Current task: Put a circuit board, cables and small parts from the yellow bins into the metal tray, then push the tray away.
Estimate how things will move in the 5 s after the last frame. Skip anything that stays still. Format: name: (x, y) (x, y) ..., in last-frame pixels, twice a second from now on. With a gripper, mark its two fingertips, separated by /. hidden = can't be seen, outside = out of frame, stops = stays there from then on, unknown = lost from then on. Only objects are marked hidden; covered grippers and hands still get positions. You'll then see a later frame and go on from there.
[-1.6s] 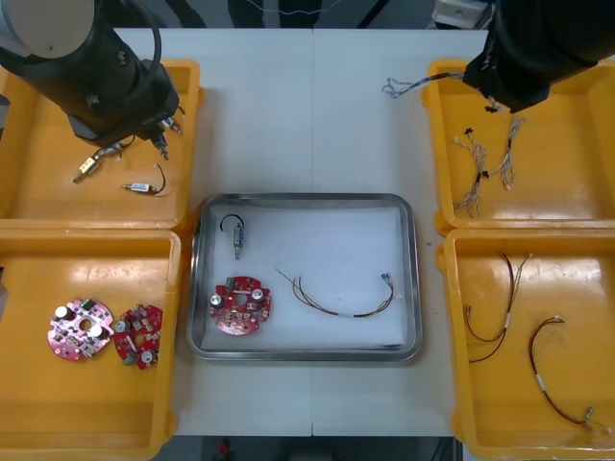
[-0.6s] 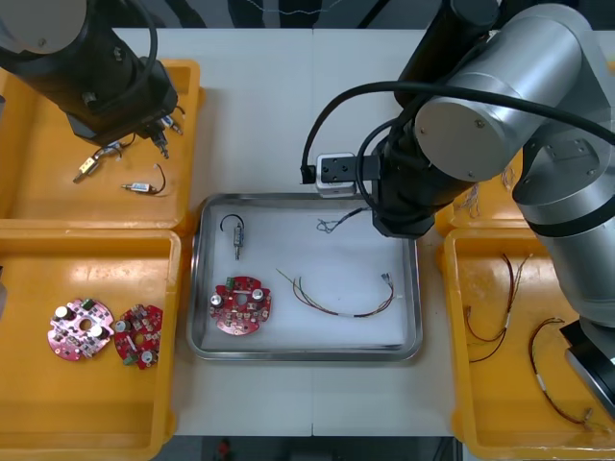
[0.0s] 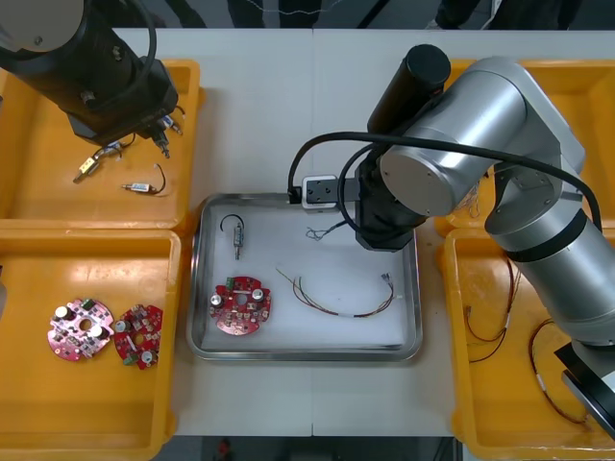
grey wire bundle: (357, 229) (355, 236) (353, 243) (351, 250) stops
small solenoid with looped wire: (159, 135) (159, 135) (159, 135) (160, 135) (182, 155) (220, 194) (246, 216) (261, 224) (274, 230) stops
robot's left gripper: (157, 130)/(150, 134) (157, 129)/(149, 133) (157, 129)/(150, 133) (158, 130)/(151, 134) (172, 141)/(164, 144) (226, 190)/(218, 192) (262, 219)/(255, 220) (274, 227)/(266, 228) (281, 229)/(250, 233) (238, 162)/(204, 173) (117, 132)/(82, 150)
robot's right gripper: (364, 220)/(364, 220) (359, 228)/(359, 222) (364, 248)/(363, 217) (389, 223)/(392, 189) (407, 170)/(431, 141) (467, 181)/(499, 163) (547, 216)/(583, 207) (587, 244)/outside (588, 250)/outside (578, 254)/outside (512, 262)/(544, 251)

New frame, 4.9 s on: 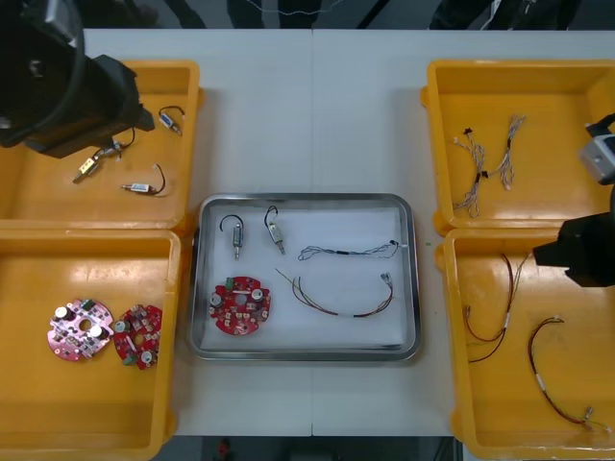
grey wire bundle: (351, 250) hidden hidden hidden (351, 250) (351, 250) (351, 249) (351, 239) (355, 210) (360, 181) (363, 154)
small solenoid with looped wire: (274, 230) (274, 230) (274, 230) (274, 230) (274, 230) (274, 230) (274, 229) (275, 219) (281, 192) (287, 164) (291, 138)
metal tray: (305, 277) (305, 277) (305, 277) (305, 277) (305, 277) (305, 277) (304, 275) (305, 265) (310, 233) (316, 202) (318, 173)
red circuit board: (240, 305) (240, 305) (240, 305) (240, 305) (240, 305) (240, 305) (240, 304) (241, 293) (247, 262) (254, 231) (258, 200)
small solenoid with hooked wire: (235, 235) (235, 235) (235, 235) (235, 235) (235, 235) (235, 235) (235, 234) (236, 224) (243, 197) (250, 170) (255, 143)
multicoloured cable: (338, 299) (338, 299) (338, 299) (338, 299) (338, 299) (338, 299) (338, 298) (338, 287) (343, 256) (347, 225) (350, 195)
robot's left gripper: (146, 126)/(111, 143) (25, 187)/outside (4, 260)/outside (9, 278)/outside (8, 271)/outside stops
robot's right gripper: (535, 257)/(569, 250) (424, 286)/(448, 259) (345, 308)/(360, 272) (315, 349)/(319, 312) (310, 364)/(311, 328) (310, 368)/(311, 334) (307, 363)/(307, 338) (304, 353)/(304, 343) (314, 322)/(314, 312) (320, 279)/(320, 271) (325, 242)/(325, 234)

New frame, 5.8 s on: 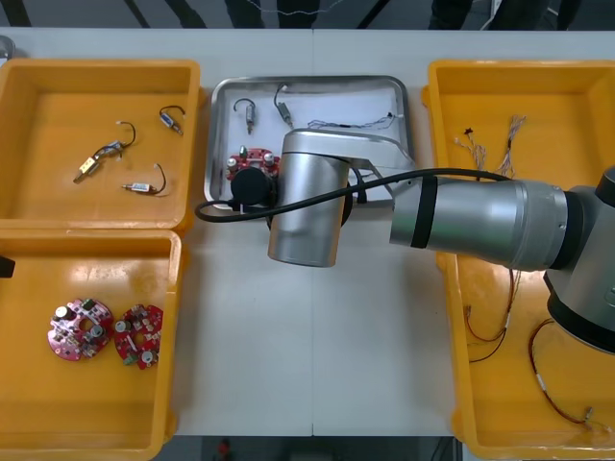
grey wire bundle: (354, 123) (353, 103) (352, 84) (353, 72) (355, 67) hidden (355, 67) stops
small solenoid with looped wire: (283, 109) (285, 90) (286, 70) (287, 58) stops
metal tray: (309, 142) (310, 122) (311, 105) (313, 93) (315, 88) stops
red circuit board: (253, 170) (255, 149) (257, 128) (259, 114) (262, 109) stops
small solenoid with hooked wire: (248, 113) (250, 95) (251, 75) (253, 63) stops
multicoloured cable: (341, 162) (341, 141) (341, 121) (342, 108) stops
robot's right gripper: (313, 209)/(313, 202) (315, 186)/(315, 179) (315, 163)/(315, 156) (318, 144)/(318, 138) (323, 153)/(324, 124) (327, 171)/(336, 139) (368, 182)/(393, 156) (456, 202)/(490, 191) (560, 230)/(598, 228) (577, 266)/(613, 266) (582, 272)/outside

